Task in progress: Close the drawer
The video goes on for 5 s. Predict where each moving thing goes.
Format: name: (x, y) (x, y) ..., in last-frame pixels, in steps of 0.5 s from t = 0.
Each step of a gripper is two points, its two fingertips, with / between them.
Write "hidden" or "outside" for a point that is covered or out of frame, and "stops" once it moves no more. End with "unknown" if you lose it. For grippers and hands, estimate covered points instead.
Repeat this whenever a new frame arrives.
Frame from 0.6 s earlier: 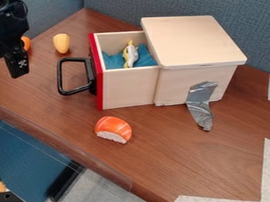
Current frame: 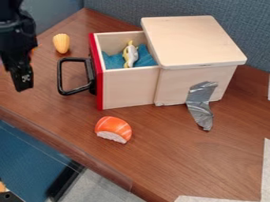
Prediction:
red-fronted wooden drawer: (123, 70) (124, 70) (125, 70) (131, 70) (138, 69) (153, 68) (158, 68) (163, 67) (168, 67) (176, 66) (177, 66)
black robot gripper: (25, 90)/(23, 85) (37, 92)/(35, 87) (48, 93)/(47, 88) (59, 93)/(58, 88) (68, 94)/(67, 89) (90, 85)/(88, 81) (106, 81)/(104, 77) (122, 78)/(119, 74) (138, 75)/(135, 70) (147, 75)/(144, 70) (135, 69)/(130, 59)

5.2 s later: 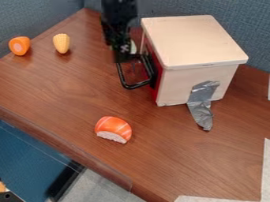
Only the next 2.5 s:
black robot gripper: (123, 62)/(114, 47) (120, 56)/(103, 39) (124, 83)/(96, 63) (126, 97)/(93, 76) stops

